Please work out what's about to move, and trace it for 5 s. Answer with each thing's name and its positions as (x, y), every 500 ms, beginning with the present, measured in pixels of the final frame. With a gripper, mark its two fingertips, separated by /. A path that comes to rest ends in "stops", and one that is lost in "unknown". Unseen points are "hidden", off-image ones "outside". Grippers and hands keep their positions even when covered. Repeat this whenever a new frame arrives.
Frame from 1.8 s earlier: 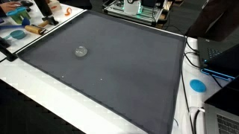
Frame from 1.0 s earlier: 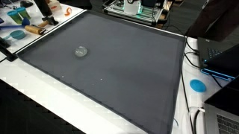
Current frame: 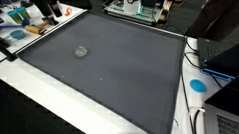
gripper: (47, 15)/(59, 17) (51, 23)/(61, 23) (56, 31)/(64, 30) (58, 36)/(65, 36) (61, 38)/(67, 39) (61, 35)/(69, 38) (59, 29)/(70, 37) (64, 29)/(79, 39) (72, 33)/(87, 44) (75, 37)/(90, 48) (71, 36)/(87, 47)

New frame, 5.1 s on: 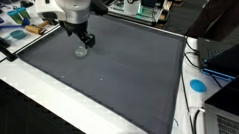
gripper: (70, 35)/(86, 47) (62, 30)/(78, 41) (56, 26)/(72, 35) (53, 24)/(68, 33) (56, 26)/(70, 35) (65, 37)/(77, 45) (73, 43)/(84, 49) (77, 45)/(87, 52) (78, 49)/(85, 53) (80, 50)/(82, 51) (80, 51)/(81, 51)

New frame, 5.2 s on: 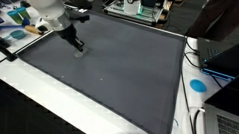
gripper: (80, 51)/(81, 51) (79, 50)/(82, 52) (75, 47)/(85, 53) (73, 45)/(84, 52) (67, 39)/(79, 45) (60, 31)/(69, 34) (60, 31)/(65, 30) (62, 35)/(64, 33) (63, 38)/(64, 36) (62, 39)/(63, 37) (60, 39)/(61, 37)

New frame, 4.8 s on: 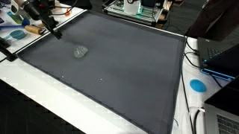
gripper: (61, 39)/(62, 37) (59, 38)/(62, 38) (58, 35)/(66, 39) (59, 33)/(70, 41) (63, 33)/(78, 42) (69, 33)/(85, 43) (73, 35)/(89, 45) (75, 37)/(91, 47) (74, 37)/(90, 47) (66, 35)/(84, 46) (61, 34)/(79, 43)

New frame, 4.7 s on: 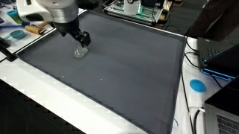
gripper: (64, 35)/(83, 45) (61, 33)/(78, 42) (60, 36)/(75, 44) (57, 35)/(69, 46) (53, 30)/(63, 43) (50, 20)/(58, 33) (52, 17)/(59, 29) (60, 25)/(64, 38) (71, 38)/(73, 50) (79, 44)/(81, 55) (81, 46)/(82, 55)

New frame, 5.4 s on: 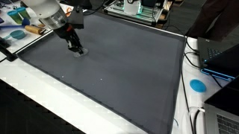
gripper: (81, 49)/(82, 53) (81, 50)/(81, 51) (81, 50)/(81, 51) (81, 48)/(81, 52) (79, 43)/(80, 54) (75, 39)/(75, 50) (67, 34)/(67, 43) (64, 33)/(61, 42) (60, 37)/(56, 46) (57, 40)/(53, 49) (58, 37)/(57, 47)

